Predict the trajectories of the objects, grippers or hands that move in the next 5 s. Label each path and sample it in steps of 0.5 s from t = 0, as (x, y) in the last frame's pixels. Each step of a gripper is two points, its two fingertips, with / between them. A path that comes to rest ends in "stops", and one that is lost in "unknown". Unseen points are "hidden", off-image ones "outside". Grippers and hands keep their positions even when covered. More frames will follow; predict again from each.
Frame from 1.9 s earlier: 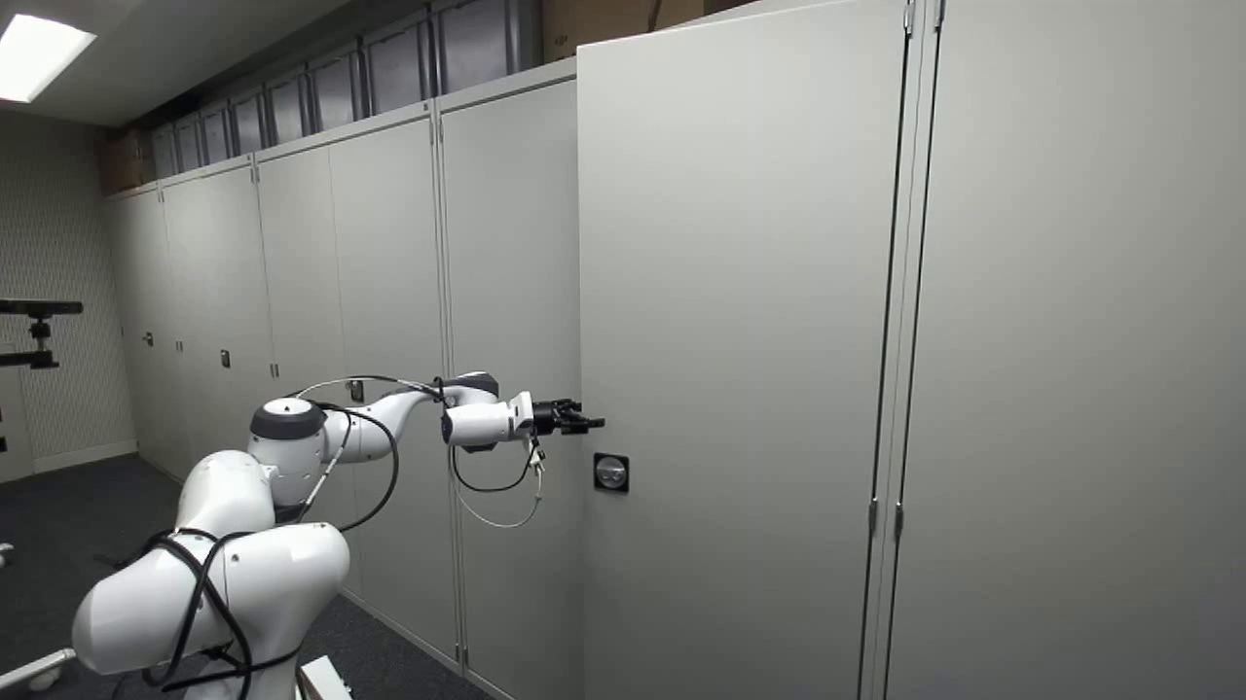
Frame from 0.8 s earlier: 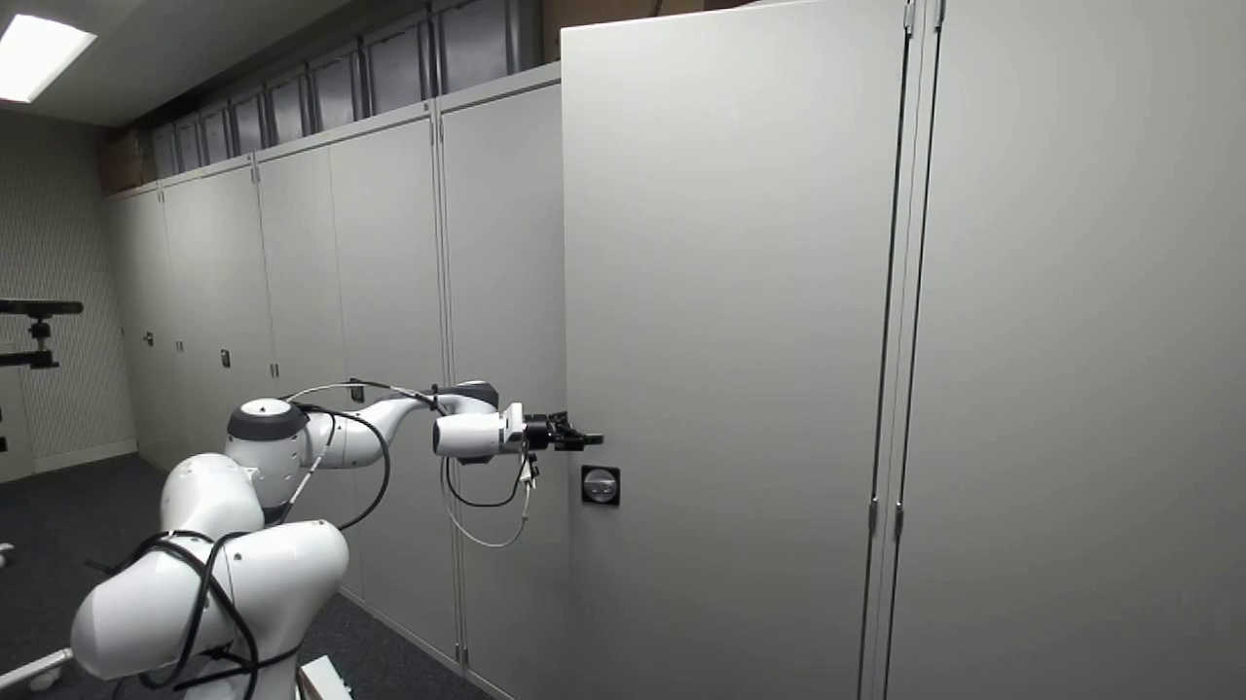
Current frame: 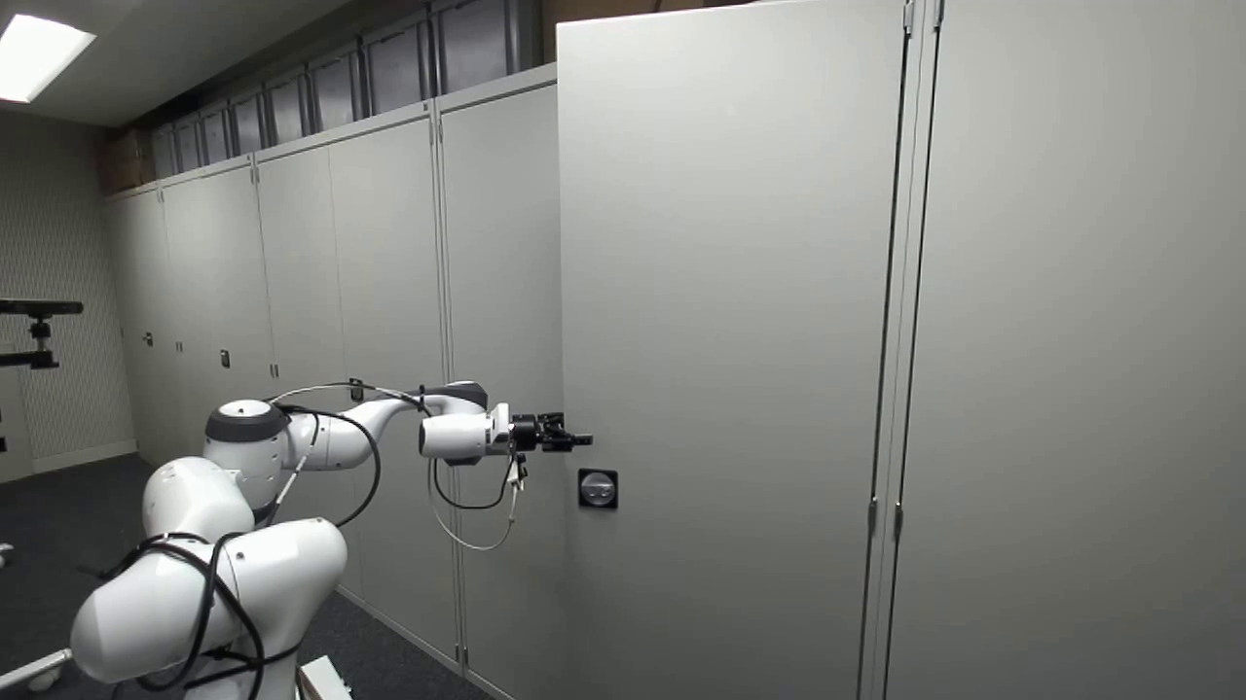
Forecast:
gripper: (592, 437)/(586, 421) (586, 436)/(581, 419) (585, 438)/(580, 422) (583, 440)/(578, 423) (580, 444)/(577, 426) (579, 447)/(576, 428) (577, 449)/(575, 431) (575, 452)/(574, 432) (573, 456)/(573, 435) stops

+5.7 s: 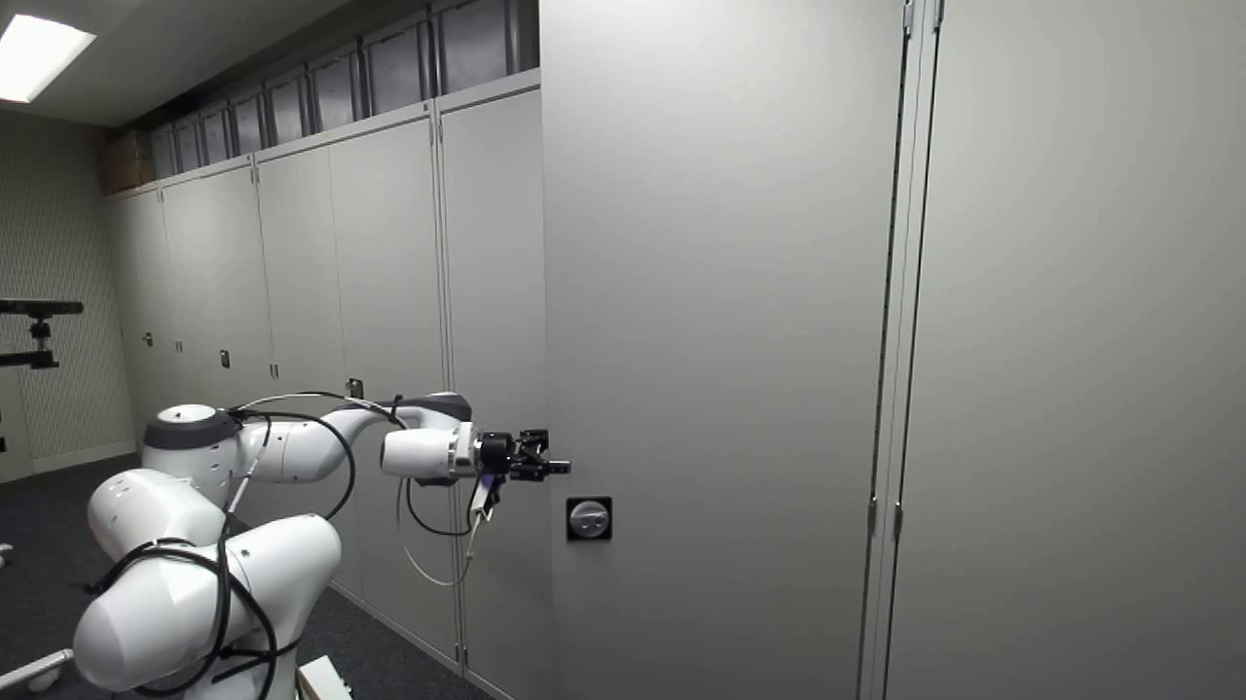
gripper: (570, 466)/(573, 443) (569, 469)/(573, 445) (568, 473)/(573, 448) (568, 477)/(573, 451) (567, 483)/(574, 455) (565, 491)/(575, 462) (565, 496)/(577, 466) (566, 497)/(578, 466) (566, 501)/(580, 469) (568, 509)/(585, 476) (569, 517)/(590, 483)

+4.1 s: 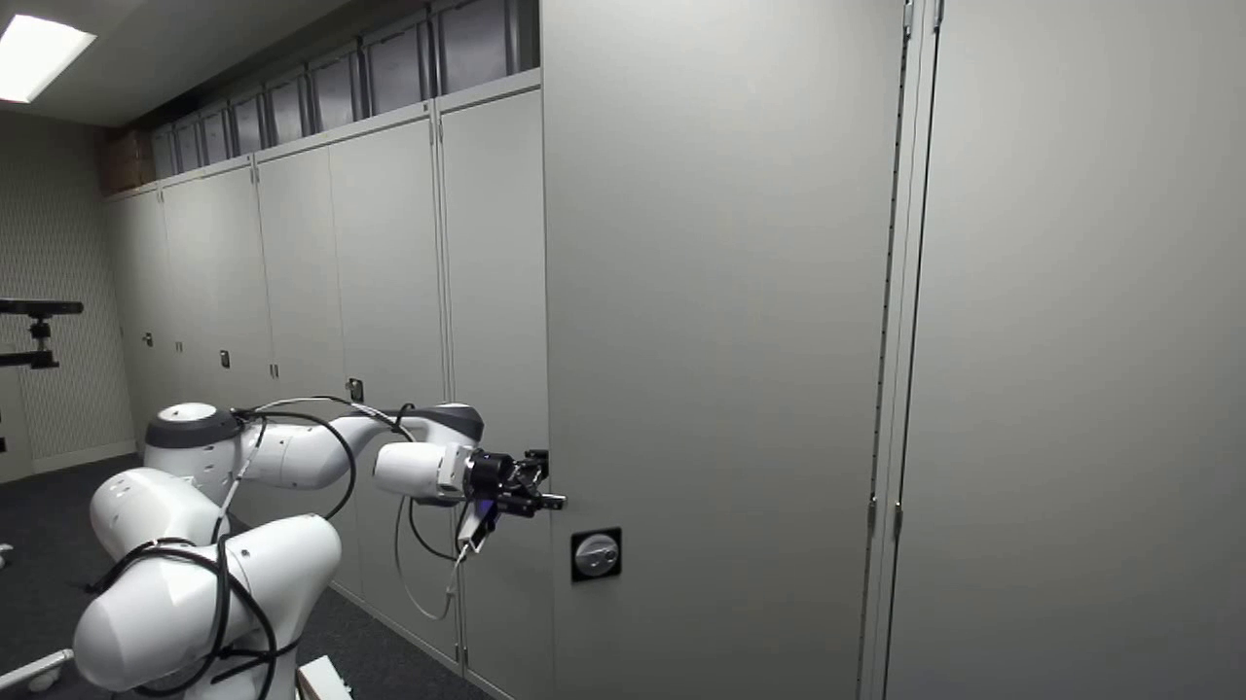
gripper: (566, 502)/(581, 470) (568, 510)/(586, 476) (569, 518)/(590, 483) (570, 521)/(592, 486) (572, 526)/(596, 489) (573, 532)/(600, 494) (574, 535)/(602, 497) (574, 539)/(603, 500) (574, 538)/(602, 500) (572, 524)/(594, 488) (570, 512)/(587, 478)

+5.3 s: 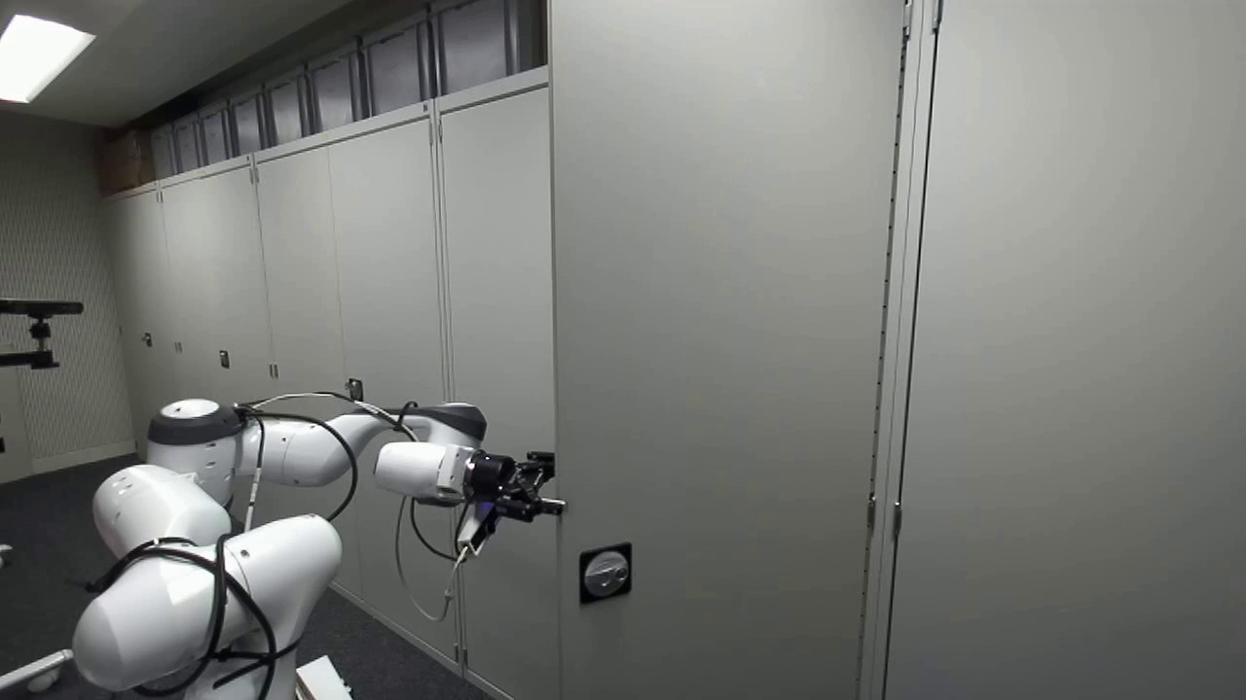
gripper: (567, 506)/(582, 473) (559, 495)/(570, 464) (550, 484)/(557, 454) (542, 473)/(546, 445) (546, 450)/(546, 423) (552, 430)/(550, 402) (547, 414)/(543, 382) (534, 405)/(529, 373) (530, 408)/(527, 375) (521, 398)/(515, 365) (518, 415)/(511, 384)

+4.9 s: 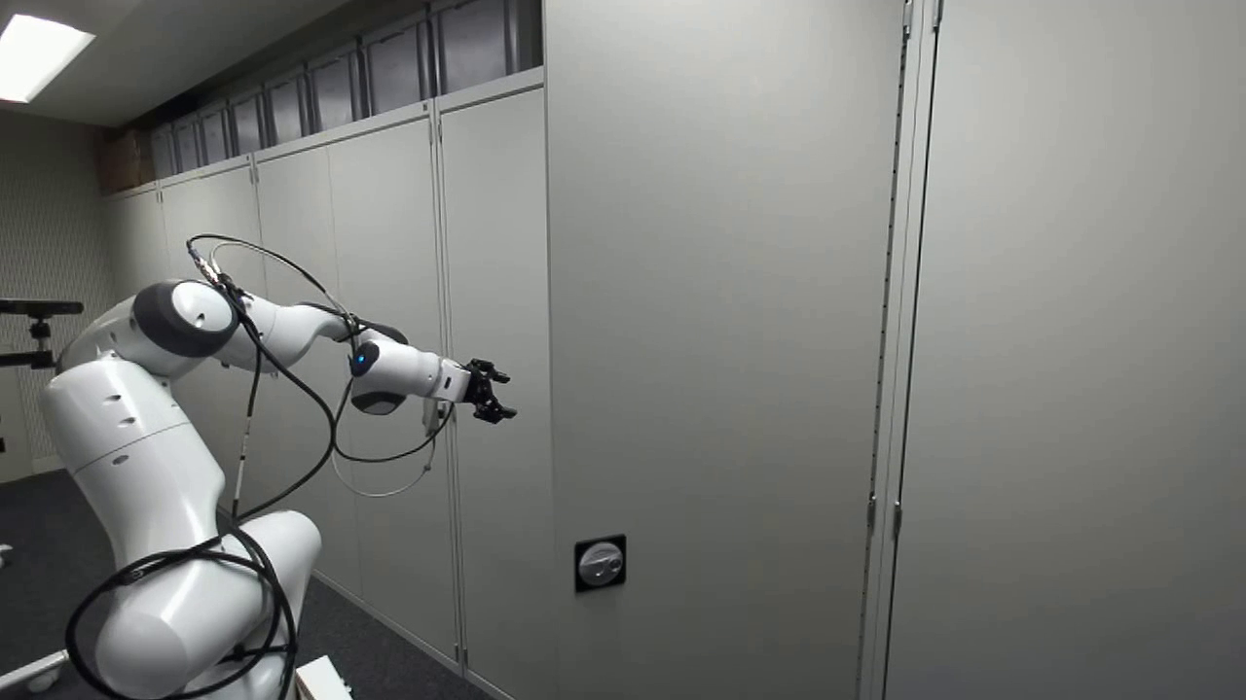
gripper: (517, 412)/(510, 381) (526, 436)/(518, 408) (550, 465)/(538, 442) (572, 473)/(562, 456) (596, 469)/(590, 455) (605, 467)/(602, 455) (607, 463)/(606, 453) (607, 461)/(608, 450) (608, 459)/(609, 448) (610, 474)/(612, 462) (614, 485)/(619, 475)

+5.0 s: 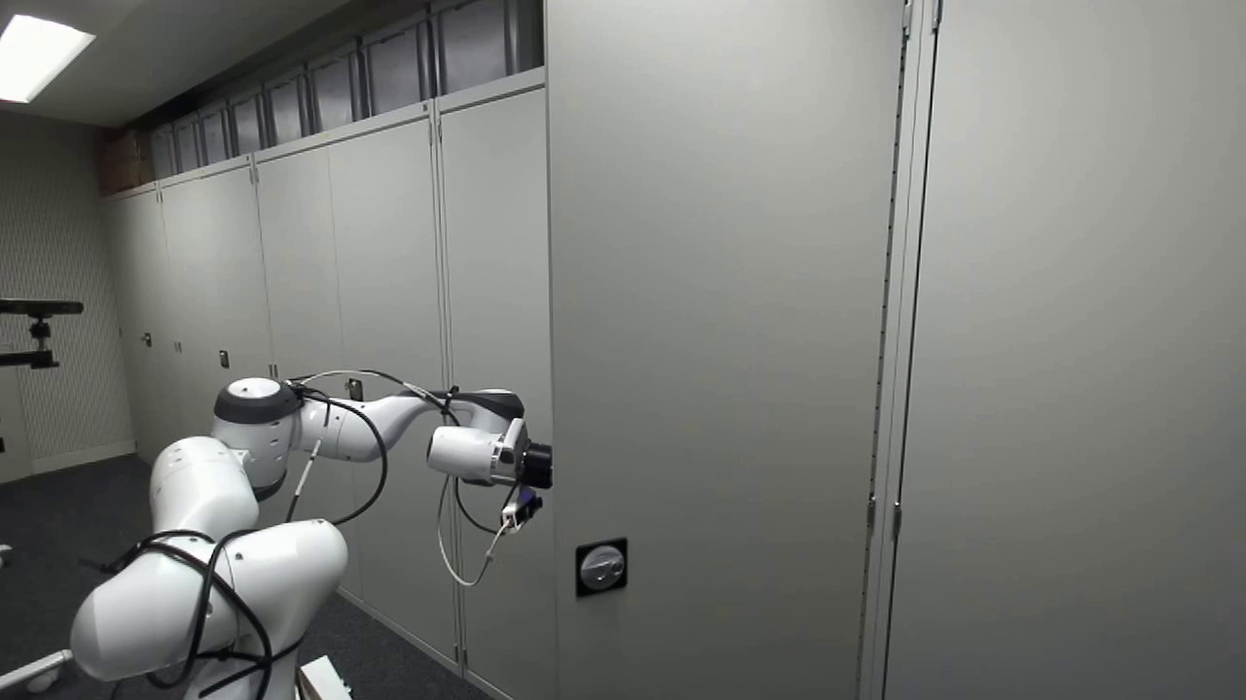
grey metal cabinet door: (716, 364) (718, 364) (722, 364) (726, 365) (730, 366) (734, 366) (738, 366) (742, 367) stops
gripper: (614, 485)/(619, 475) (614, 486)/(621, 477) (618, 498)/(628, 487) (621, 513)/(635, 499) (624, 524)/(641, 508) (627, 530)/(646, 514) (630, 539)/(652, 522) (633, 548)/(657, 530) (636, 558)/(662, 540) (638, 564)/(665, 544) (656, 563)/(681, 540)

